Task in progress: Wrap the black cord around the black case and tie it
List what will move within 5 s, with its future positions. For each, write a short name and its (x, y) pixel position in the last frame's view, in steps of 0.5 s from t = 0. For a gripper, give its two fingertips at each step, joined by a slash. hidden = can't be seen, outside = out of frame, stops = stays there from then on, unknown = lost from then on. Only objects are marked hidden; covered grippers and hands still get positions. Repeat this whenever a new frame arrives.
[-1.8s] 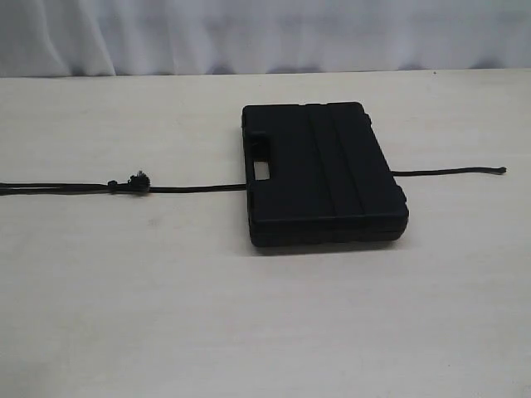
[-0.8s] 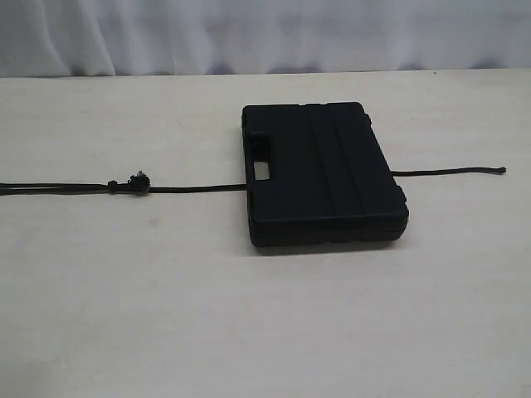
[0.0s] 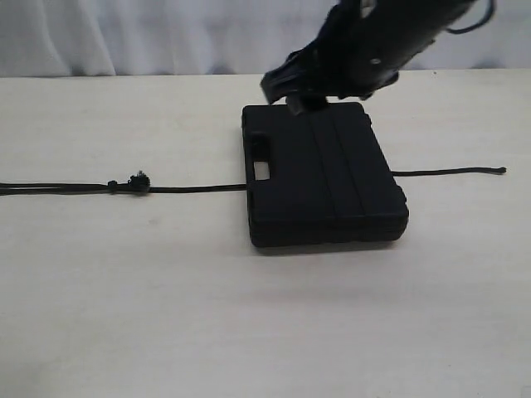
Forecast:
black plastic case: (324, 174) (324, 174) (324, 174) (324, 174) (324, 174) (324, 174) (326, 168) (330, 152) (327, 134) (354, 119) (372, 114)
robot's right gripper: (289, 109)/(335, 93) (217, 164)/(255, 147) (212, 165)/(247, 149) (229, 177)/(263, 161) (237, 183)/(259, 172) (240, 182)/(257, 174) (244, 176)/(256, 171) (247, 134)/(262, 127) (268, 90)/(286, 86) (327, 53)/(343, 56) (364, 50)/(379, 49)

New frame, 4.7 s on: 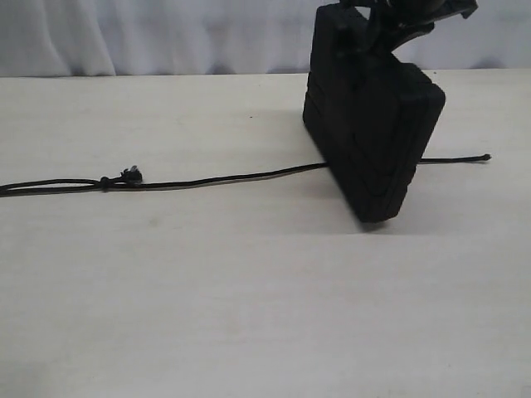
black plastic case: (371, 114) (373, 113) (379, 112) (379, 111) (364, 110) stops
robot's left gripper: outside outside outside outside outside outside outside outside outside (30, 4)/(30, 4) (46, 156)/(46, 156)
robot's right gripper: (361, 50)/(377, 50) (364, 50)/(380, 48) (381, 53)/(398, 47) (375, 53)/(391, 47) (350, 54)/(368, 52) (345, 54)/(363, 51) stops

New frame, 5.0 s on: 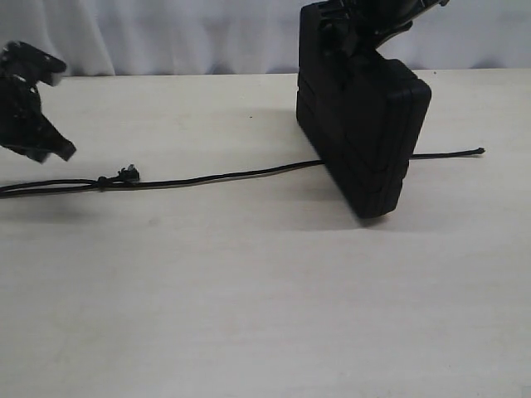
black knotted cord: (211, 177) (211, 189) (211, 202) (239, 212) (247, 216) (244, 217) (249, 212) (246, 198) (237, 198) stops
robot's left gripper: (46, 156)/(46, 156) (89, 169)/(100, 191) (98, 196)/(99, 199) (181, 184)/(200, 173) (196, 182)/(220, 174) (189, 206)/(199, 230) (194, 177)/(202, 178) (171, 173)/(179, 171) (148, 175)/(170, 172) (115, 139)/(144, 156) (148, 155)/(122, 186)

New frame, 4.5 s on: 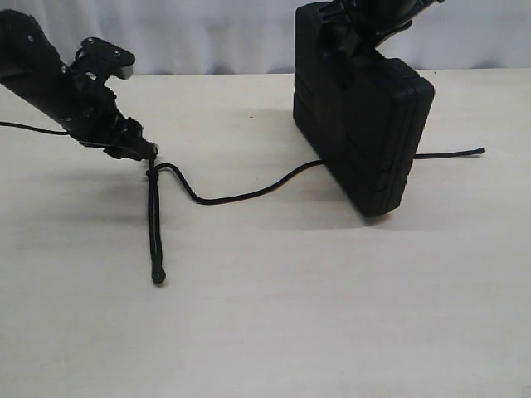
black knotted cord: (234, 198) (235, 198) (237, 197) (250, 196) (293, 166) (303, 120) (309, 122) (318, 117) (328, 113) (334, 111) (338, 110)
robot's left gripper: (115, 139)/(144, 156) (148, 155)/(122, 186) (163, 168)/(137, 193) (150, 184)/(146, 191) (192, 156)/(194, 163) (225, 60)/(230, 68) (212, 67)/(216, 74) (227, 38)/(230, 47) (263, 15)/(268, 23) (228, 10)/(233, 19) outside

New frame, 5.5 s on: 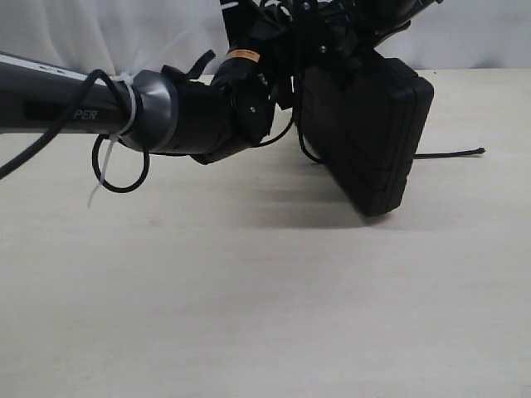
black knotted cord: (342, 109) (347, 110) (355, 115) (357, 116) (355, 116) (354, 114) stops
robot's left gripper: (275, 11)/(279, 20) (278, 43)/(284, 51) (327, 73)/(332, 82) (334, 66)/(340, 79) (319, 43)/(340, 81) (310, 72)/(324, 95) (347, 53)/(347, 53) (325, 71)/(329, 80) (294, 53)/(310, 86) (287, 83)/(308, 109) (303, 73)/(322, 103)

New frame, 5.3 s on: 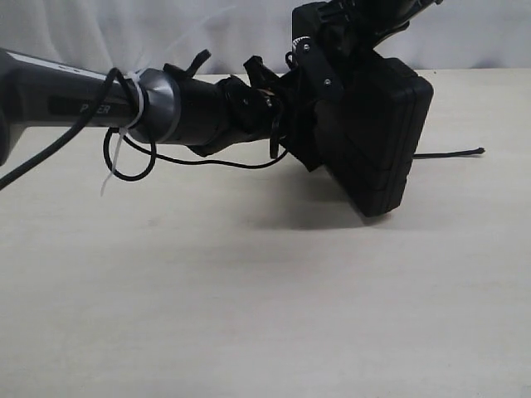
robot's left gripper: (306, 104)/(314, 118) (320, 131)/(320, 131) (328, 145)/(328, 145) (325, 67)/(325, 67) (333, 67)/(333, 67) (315, 43)/(315, 43) (334, 66)/(334, 66) (326, 38)/(326, 38) (349, 60)/(349, 60) (353, 70)/(353, 70) (323, 50)/(350, 85)

